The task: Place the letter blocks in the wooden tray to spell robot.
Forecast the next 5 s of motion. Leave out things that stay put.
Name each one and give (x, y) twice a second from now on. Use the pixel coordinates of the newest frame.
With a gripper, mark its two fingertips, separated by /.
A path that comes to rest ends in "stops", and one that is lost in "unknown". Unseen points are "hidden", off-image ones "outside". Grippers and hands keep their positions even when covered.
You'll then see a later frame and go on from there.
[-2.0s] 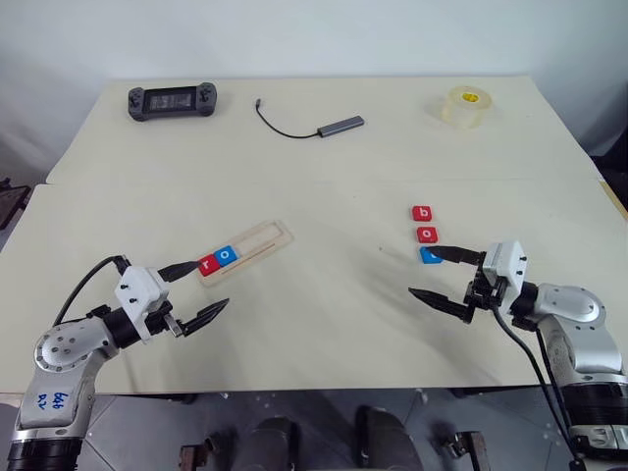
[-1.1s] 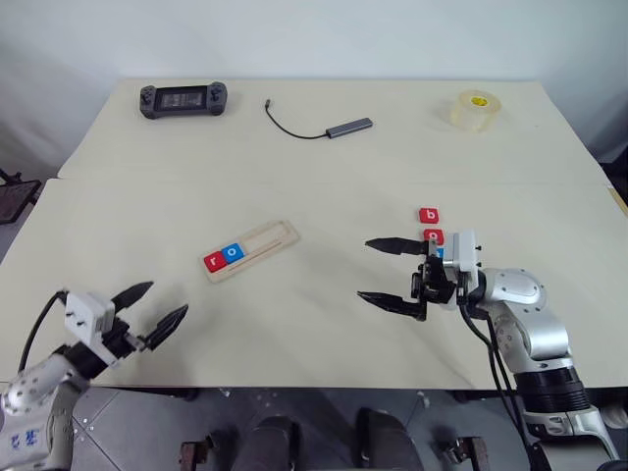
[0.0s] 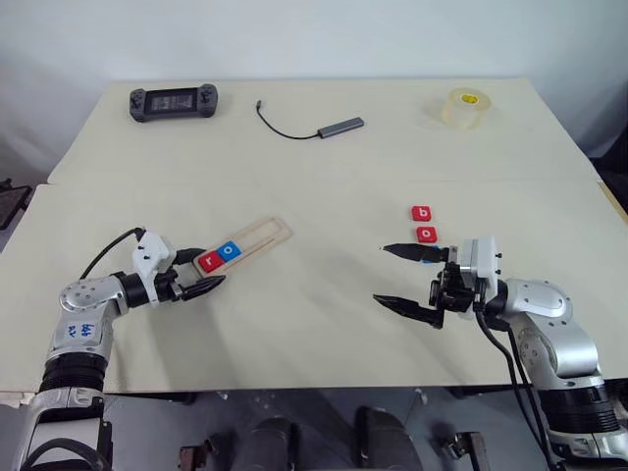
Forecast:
wooden tray: (242, 248) (341, 274) (349, 283) (344, 283) stops
red letter r block: (211, 261) (301, 271) (313, 279) (308, 279) stops
blue letter o block: (229, 251) (322, 270) (333, 279) (329, 279) stops
red letter b block: (421, 213) (428, 215) (428, 215) (422, 213) (421, 213) (422, 213) (423, 213) (422, 213) (418, 212) (428, 239) (438, 266)
left gripper: (207, 250)/(227, 276) (304, 256)/(308, 293) (311, 260)/(314, 300) (264, 249)/(275, 291) (254, 254)/(269, 295) (250, 258)/(268, 298) (248, 259)/(267, 299) (250, 256)/(270, 296) (251, 255)/(274, 295) (265, 256)/(283, 298) (278, 257)/(292, 301)
right gripper: (382, 247)/(372, 295) (442, 261)/(423, 307) (456, 276)/(433, 317) (501, 255)/(465, 286) (490, 224)/(458, 245) (457, 226)/(436, 238) (435, 227)/(422, 234) (432, 221)/(418, 227) (423, 208)/(406, 214) (434, 237)/(417, 243) (445, 266)/(429, 272)

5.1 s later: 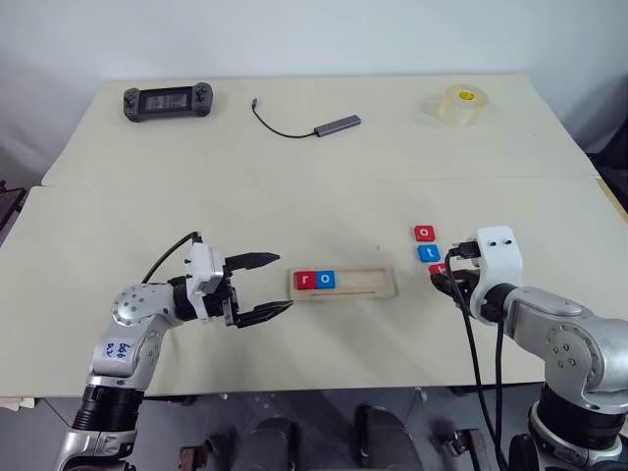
red letter b block: (440, 272) (433, 278) (433, 281) (434, 282) (397, 274) (359, 274) (344, 281) (343, 283) (345, 282) stops
left gripper: (281, 257)/(293, 301) (282, 255)/(294, 303) (281, 260)/(293, 308) (283, 271)/(294, 321) (282, 272)/(293, 321) (279, 272)/(292, 321) (277, 270)/(292, 318) (277, 267)/(293, 315) stops
right gripper: (447, 272)/(431, 278) (440, 269)/(424, 293) (433, 265)/(424, 304) (423, 270)/(427, 304) (390, 264)/(392, 286) (352, 263)/(353, 285) (341, 260)/(342, 288) (342, 262)/(343, 287) (342, 282)/(341, 286) (356, 279)/(355, 283) (364, 274)/(364, 277)

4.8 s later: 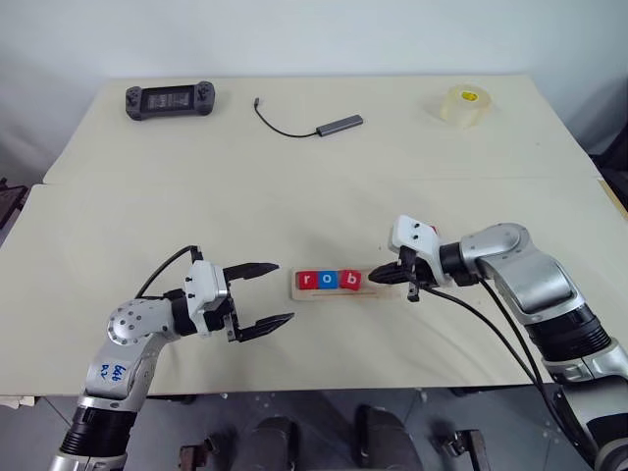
red letter o block: (428, 235) (428, 235) (433, 236) (429, 235) (429, 235) (436, 236) (433, 235) (438, 231) (443, 238) (429, 278) (424, 286)
left gripper: (280, 266)/(294, 314) (280, 265)/(296, 312) (277, 264)/(292, 309) (274, 256)/(287, 299) (274, 256)/(289, 299) (274, 261)/(290, 304) (274, 259)/(291, 302) (270, 258)/(289, 301) (286, 260)/(301, 304) (293, 265)/(304, 312) (293, 268)/(304, 317)
right gripper: (368, 276)/(368, 279) (359, 272)/(359, 275) (419, 266)/(403, 284) (517, 282)/(473, 304) (478, 215)/(442, 236) (463, 242)/(431, 252) (438, 235)/(418, 239) (443, 228)/(428, 232) (448, 236)/(433, 241) (443, 266)/(416, 276) (432, 267)/(421, 295)

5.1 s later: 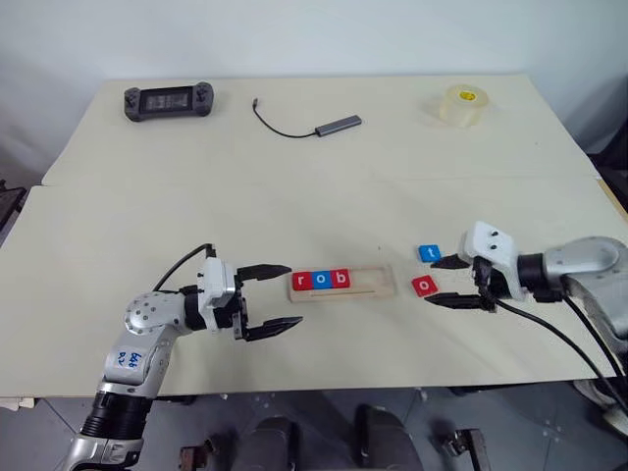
red letter o block: (424, 286) (427, 288) (405, 286) (381, 282) (366, 280) (363, 279) (362, 279) (361, 277) (359, 274) (361, 274) (355, 273)
left gripper: (292, 269)/(303, 318) (293, 270)/(305, 320) (290, 267)/(304, 317) (285, 265)/(301, 313) (282, 266)/(299, 313) (282, 265)/(299, 312) (284, 265)/(301, 312) (285, 262)/(302, 309) (282, 260)/(299, 307) (273, 260)/(291, 303) (277, 256)/(293, 300)
right gripper: (430, 266)/(423, 298) (421, 279)/(424, 302) (403, 271)/(406, 297) (380, 259)/(383, 294) (378, 248)/(380, 280) (374, 264)/(374, 276) (371, 263)/(371, 266) (373, 275)/(372, 279) (403, 276)/(393, 285) (499, 271)/(464, 294) (495, 266)/(456, 281)

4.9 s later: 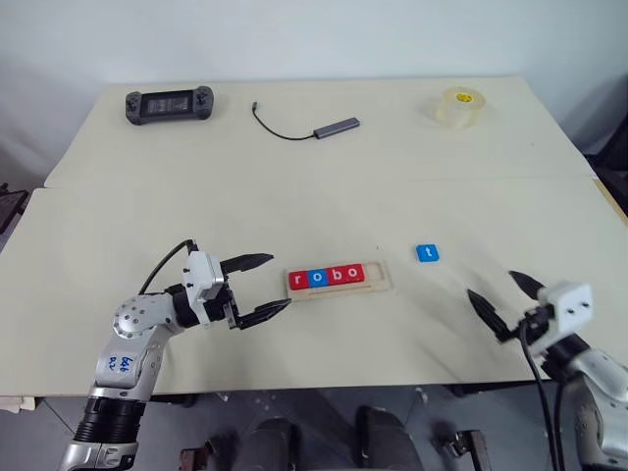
blue letter t block: (427, 253) (432, 254) (440, 250) (440, 293) (442, 293) (444, 294) (435, 296) (411, 284) (387, 271) (384, 272) (380, 274)
left gripper: (275, 256)/(291, 299) (284, 258)/(301, 303) (285, 261)/(302, 305) (293, 261)/(308, 308) (291, 268)/(305, 314) (284, 278)/(297, 325) (284, 278)/(297, 326) (283, 275)/(299, 321) (283, 272)/(300, 317) stops
right gripper: (508, 271)/(467, 288) (442, 247)/(410, 251) (446, 246)/(427, 249) (447, 288)/(426, 290) (452, 272)/(425, 307) (444, 280)/(444, 322) (433, 286)/(433, 307) (406, 265)/(407, 297) (380, 245)/(381, 287) (383, 250)/(383, 274) (384, 259)/(384, 263)

